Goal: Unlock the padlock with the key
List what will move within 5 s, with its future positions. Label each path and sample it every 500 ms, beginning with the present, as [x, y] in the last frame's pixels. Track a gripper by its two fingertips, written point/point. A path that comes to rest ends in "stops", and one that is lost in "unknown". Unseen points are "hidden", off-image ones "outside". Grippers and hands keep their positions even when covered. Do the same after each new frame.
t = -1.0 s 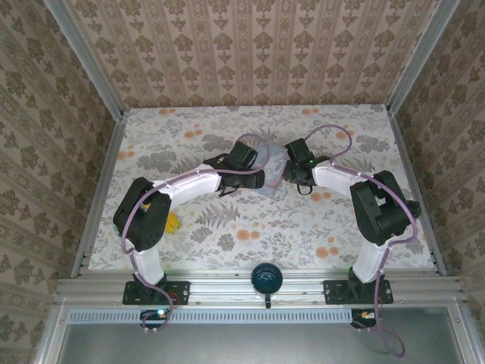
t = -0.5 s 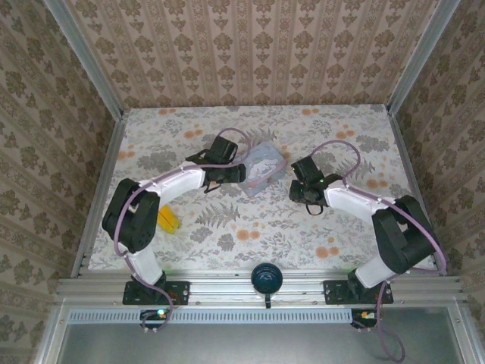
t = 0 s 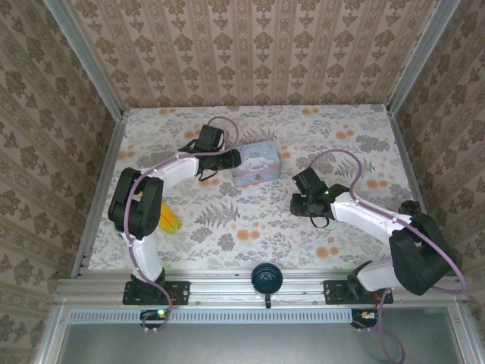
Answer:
robot's left gripper: [229, 161]/[238, 160] [237, 158]/[249, 154] [215, 154]/[235, 146] [197, 160]/[217, 151] [180, 165]/[201, 155] [144, 176]/[168, 165] [144, 185]/[171, 181] [153, 182]/[180, 181] [156, 177]/[184, 179] [157, 173]/[184, 177] [151, 173]/[178, 176]
robot's right gripper: [296, 207]/[303, 208] [292, 209]/[299, 209] [294, 212]/[301, 212] [288, 208]/[301, 208] [290, 201]/[304, 201] [309, 190]/[336, 193] [330, 193]/[359, 199] [329, 190]/[359, 194] [331, 185]/[361, 188] [336, 183]/[366, 188] [336, 182]/[367, 187]

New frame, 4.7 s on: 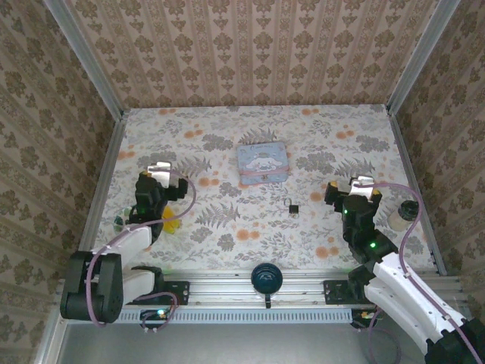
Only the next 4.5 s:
robot's left gripper: [154, 171]/[181, 174] [155, 173]/[181, 177] [164, 165]/[188, 174] [158, 167]/[183, 172] [150, 172]/[176, 173] stops
robot's right gripper: [337, 182]/[367, 188] [337, 180]/[367, 185] [337, 178]/[367, 183] [337, 177]/[366, 182] [339, 177]/[368, 181] [334, 170]/[362, 174] [332, 167]/[359, 170] [325, 165]/[351, 166] [321, 168]/[346, 167] [322, 168]/[348, 167]

